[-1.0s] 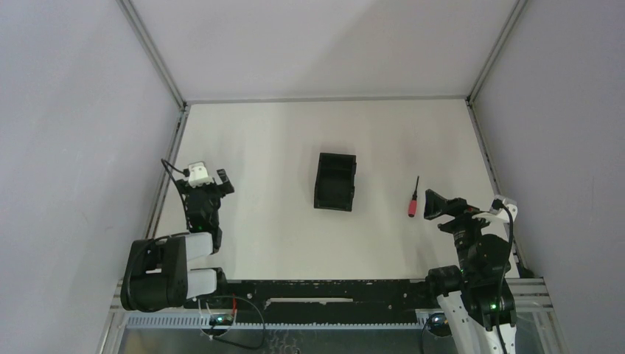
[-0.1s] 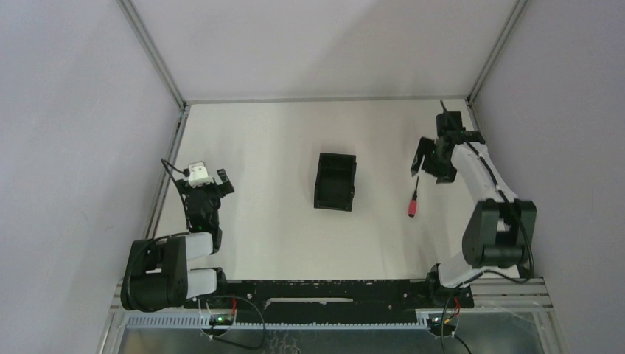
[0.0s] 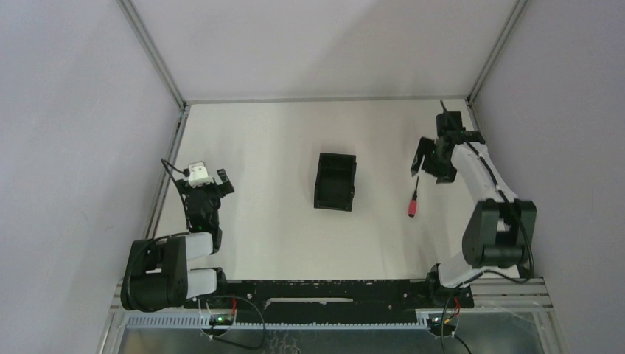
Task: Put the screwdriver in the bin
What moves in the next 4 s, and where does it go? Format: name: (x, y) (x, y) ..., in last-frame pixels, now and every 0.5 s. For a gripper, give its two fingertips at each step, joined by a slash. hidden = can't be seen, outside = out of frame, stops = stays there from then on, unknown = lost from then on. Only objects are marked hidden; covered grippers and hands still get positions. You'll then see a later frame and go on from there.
red-handled screwdriver: (414, 198) (418, 198) (429, 170) (364, 164) (330, 172) (334, 188) stops
right gripper: (412, 175)/(436, 183) (413, 201)/(421, 203) (423, 174)/(431, 176) (360, 168)/(369, 169) (327, 175)/(336, 172) (329, 188)/(344, 183) (324, 177)/(346, 173) (346, 189)/(368, 189) (379, 212)/(398, 216)

